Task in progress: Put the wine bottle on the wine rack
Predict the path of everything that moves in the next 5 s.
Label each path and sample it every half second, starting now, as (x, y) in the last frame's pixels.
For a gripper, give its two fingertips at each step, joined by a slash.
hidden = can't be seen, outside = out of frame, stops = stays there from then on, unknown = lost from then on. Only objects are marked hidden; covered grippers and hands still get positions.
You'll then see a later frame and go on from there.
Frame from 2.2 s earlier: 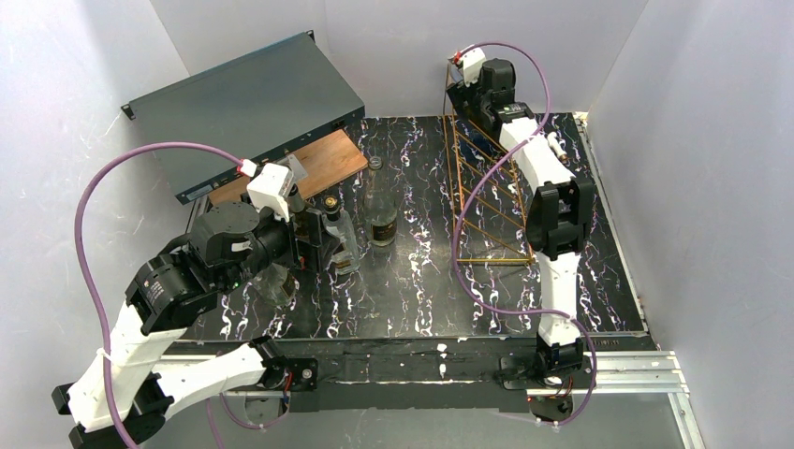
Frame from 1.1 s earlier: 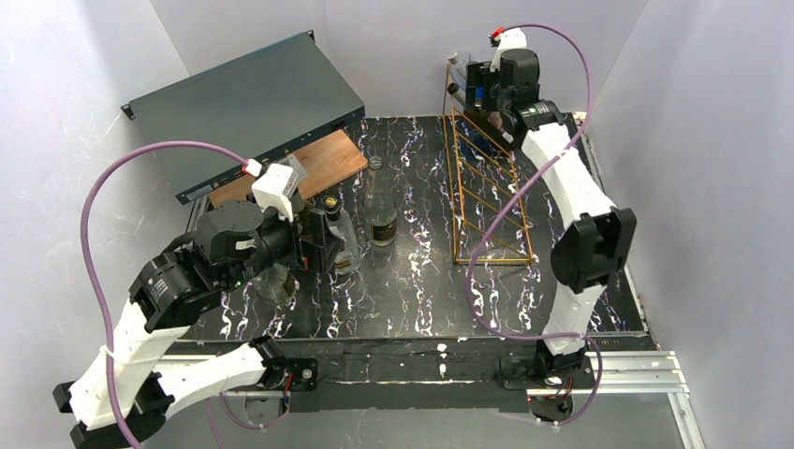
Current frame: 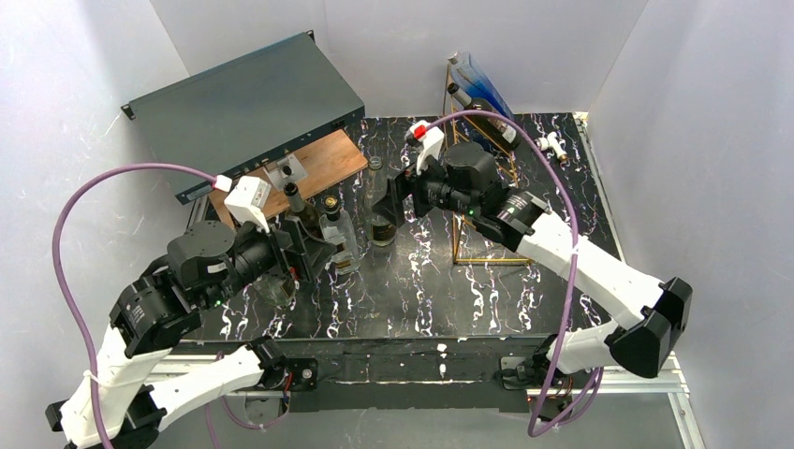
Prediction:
round clear wine bottle: (380, 207) (380, 207) (380, 207) (380, 207) (380, 207) (380, 209) (380, 211) (394, 229) (414, 238) (413, 214) (424, 182)
robot's right gripper: (373, 205)/(401, 185) (369, 200)/(401, 183) (360, 193)/(390, 177) (360, 190)/(386, 176) (368, 186)/(386, 179) (364, 190)/(389, 182) (365, 192)/(387, 183) (390, 207)/(412, 201) (404, 216)/(425, 206) (404, 185)/(426, 173) (412, 149)/(436, 135)

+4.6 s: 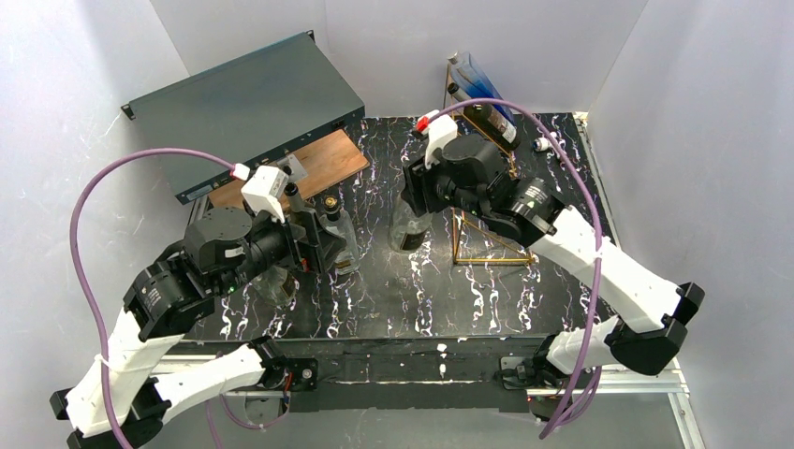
round clear wine bottle: (413, 211) (425, 177) (433, 159) (433, 134) (431, 107) (432, 82) (476, 78) (507, 85) hidden hidden hidden
robot's left gripper: (308, 227)/(346, 240) (308, 225)/(346, 238) (306, 224)/(344, 238) (300, 226)/(338, 239) (293, 229)/(331, 242) (290, 230)/(327, 243) (292, 231)/(329, 243) (296, 231)/(334, 243) (302, 232)/(340, 245) (311, 235)/(348, 249) (315, 237)/(351, 252)
robot's right gripper: (404, 192)/(425, 180) (410, 154)/(434, 140) (425, 129)/(451, 116) (392, 129)/(416, 118) (374, 116)/(397, 105) (392, 71)/(416, 63) (433, 40)/(458, 36) (490, 27)/(514, 27) (522, 52)/(546, 52) (551, 92)/(576, 93) (554, 135)/(577, 136)

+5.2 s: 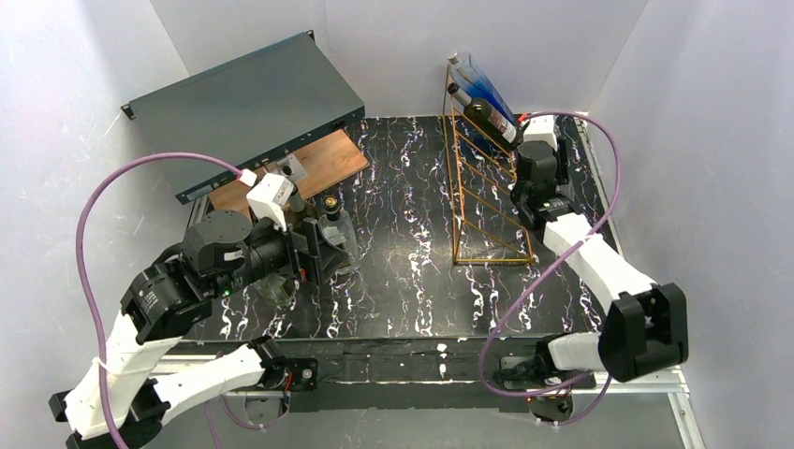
round clear wine bottle: hidden hidden hidden (535, 145) (530, 132) (521, 124) (518, 124) (513, 126) (504, 131) (499, 134) (496, 137)
robot's right gripper: (547, 160)/(567, 160) (541, 141)/(560, 142) (535, 127)/(553, 128) (529, 121)/(547, 122) (521, 107)/(539, 107) (516, 95)/(533, 96) (509, 99)/(527, 98) (497, 102)/(515, 98) (486, 107)/(503, 101) (482, 110)/(499, 102) (477, 116)/(492, 107)

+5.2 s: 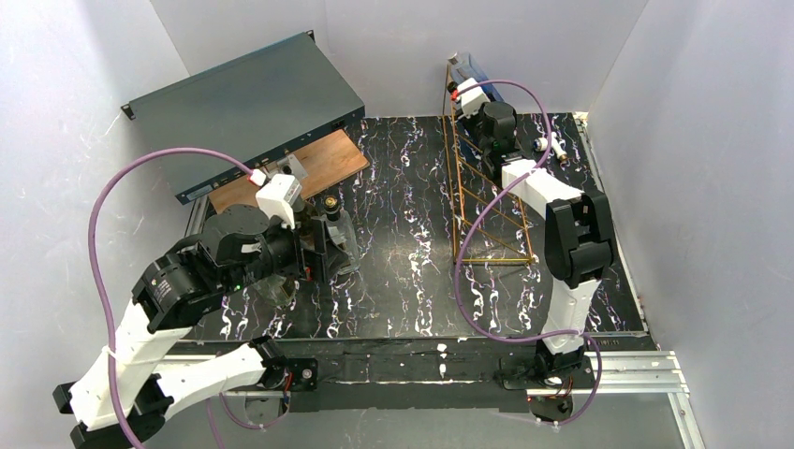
robot's left gripper: (310, 243)/(348, 256) (309, 244)/(346, 257) (309, 246)/(346, 258) (310, 245)/(347, 257) (311, 245)/(347, 257) (310, 244)/(347, 256) (292, 238)/(328, 249) (273, 240)/(309, 248) (273, 240)/(309, 248) stops
robot's right gripper: (476, 116)/(492, 108) (470, 122)/(485, 111) (465, 128)/(486, 113) (464, 131)/(488, 114) (463, 129)/(489, 111) (478, 121)/(516, 115) (406, 147)/(441, 131) (318, 243)/(339, 212) (323, 219)/(353, 197) (318, 214)/(342, 200) (327, 213)/(339, 206)

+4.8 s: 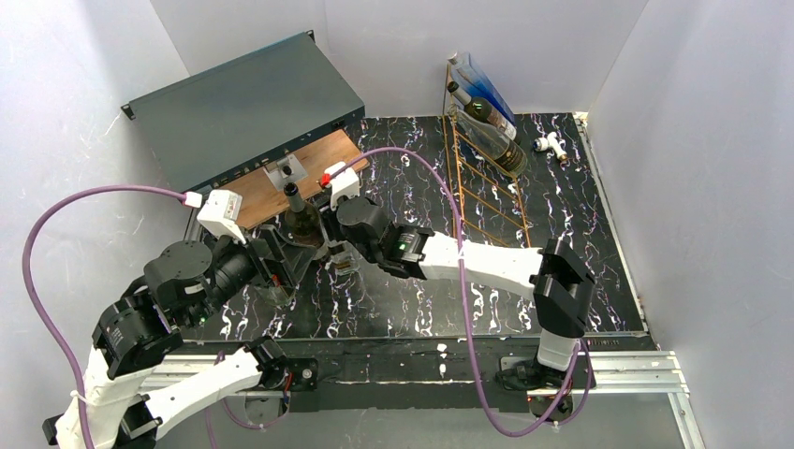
square clear bottle with gold cap: (339, 239) (348, 244) (362, 226) (379, 192) (406, 140) hidden (500, 107) (508, 128) (514, 139) (515, 148) (515, 153)
robot's left gripper: (279, 240)/(316, 248) (278, 239)/(316, 247) (282, 238)/(320, 246) (284, 239)/(322, 247) (286, 239)/(324, 248) (289, 240)/(326, 248) (294, 240)/(331, 249) (300, 242)/(336, 251) stops
robot's right gripper: (323, 212)/(340, 202) (332, 215)/(344, 207) (350, 189)/(363, 181) (365, 172)/(378, 165) (371, 144)/(386, 136) (400, 93)/(418, 85) (454, 70)/(474, 64) (482, 78)/(498, 74) (489, 102)/(503, 98) (503, 112)/(517, 109) (504, 120)/(517, 117)

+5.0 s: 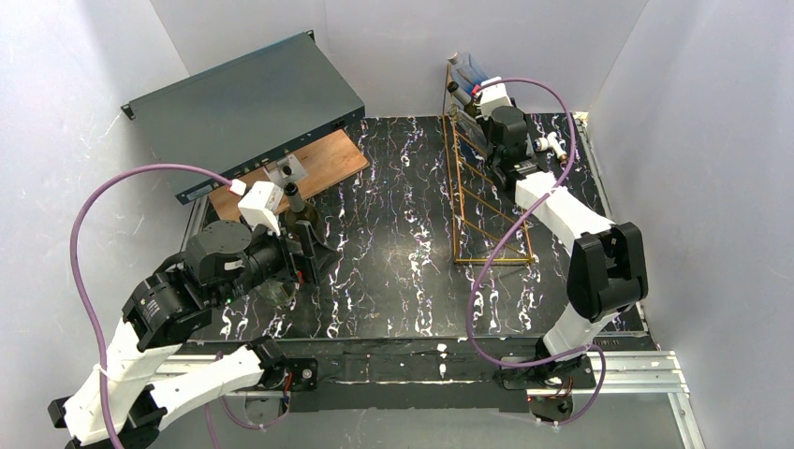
square clear bottle with gold cap: (515, 154) (512, 158) (510, 161) (508, 164) (505, 168) (501, 171) (498, 175) stops
robot's right gripper: (501, 122)/(514, 118) (492, 127)/(505, 122) (488, 129)/(500, 123) (485, 133)/(497, 126) (482, 137)/(493, 129) (481, 141)/(492, 133) (474, 152)/(490, 141) (471, 159)/(494, 144) (470, 149)/(497, 134) (463, 150)/(492, 136) (419, 159)/(445, 146)

